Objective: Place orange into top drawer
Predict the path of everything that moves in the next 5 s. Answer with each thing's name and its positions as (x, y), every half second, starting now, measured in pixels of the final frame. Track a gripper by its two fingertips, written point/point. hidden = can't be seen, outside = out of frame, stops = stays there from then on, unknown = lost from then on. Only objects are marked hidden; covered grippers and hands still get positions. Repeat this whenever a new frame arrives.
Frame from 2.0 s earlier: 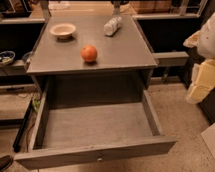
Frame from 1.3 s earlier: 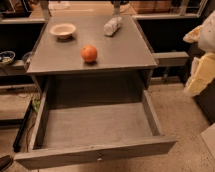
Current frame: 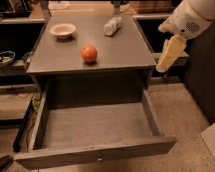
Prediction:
robot gripper: (160, 69)/(160, 29) (157, 68)/(158, 29) (151, 65)/(153, 29) (144, 61)/(147, 29) (137, 59)/(142, 28) (128, 57)/(133, 28) (121, 57)/(125, 30) (117, 57)/(122, 33) (114, 58)/(118, 36) (110, 56)/(114, 36) (103, 53)/(109, 33)

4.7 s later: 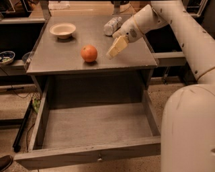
robot gripper: (109, 56)/(114, 36) (100, 52)/(106, 32) (97, 52)/(104, 33) (96, 54)/(103, 35) (96, 57)/(103, 38) (93, 58)/(101, 40) (91, 60)/(100, 42) (89, 60)/(98, 43) (88, 60)/(97, 43) (87, 60)/(96, 43) (86, 61)/(95, 44)

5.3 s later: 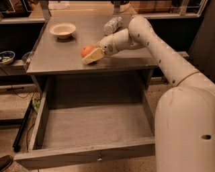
orange: (89, 53) (89, 53) (89, 53) (88, 53) (87, 51) (85, 46) (84, 41) (82, 43) (84, 47) (88, 52) (92, 58)
robot gripper: (85, 61)/(94, 45) (84, 59)/(91, 49) (84, 59)/(91, 49) (84, 59)/(90, 49) (83, 57)/(89, 47) (80, 53)/(87, 42) (78, 48)/(85, 37) (76, 50)/(84, 38) (77, 55)/(85, 41) (81, 61)/(89, 47) (84, 67)/(92, 52)

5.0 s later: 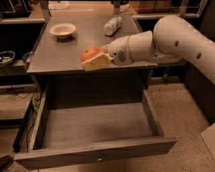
orange: (92, 58) (92, 65) (92, 72) (91, 78) (90, 84) (92, 88) (94, 92) (96, 95) (97, 97) (100, 102) (100, 106)
robot gripper: (84, 67)/(92, 52) (84, 74)/(93, 60) (83, 81)/(92, 66) (82, 87)/(91, 72) (82, 93)/(90, 79) (84, 96)/(92, 83) (86, 100)/(94, 87) (87, 102)/(96, 90) (88, 104)/(96, 92) (91, 110)/(99, 97) (92, 113)/(100, 102)

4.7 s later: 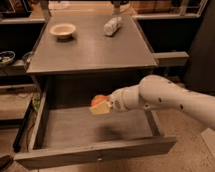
orange: (100, 104) (100, 107) (100, 111) (100, 114) (99, 120) (98, 122) (99, 124) (100, 126) stops
robot gripper: (92, 111)/(100, 99) (92, 114)/(99, 103) (92, 118)/(99, 107) (91, 121)/(99, 111) (90, 126)/(98, 117) (90, 128)/(97, 119) (91, 130)/(98, 121) (92, 132)/(99, 123) stops

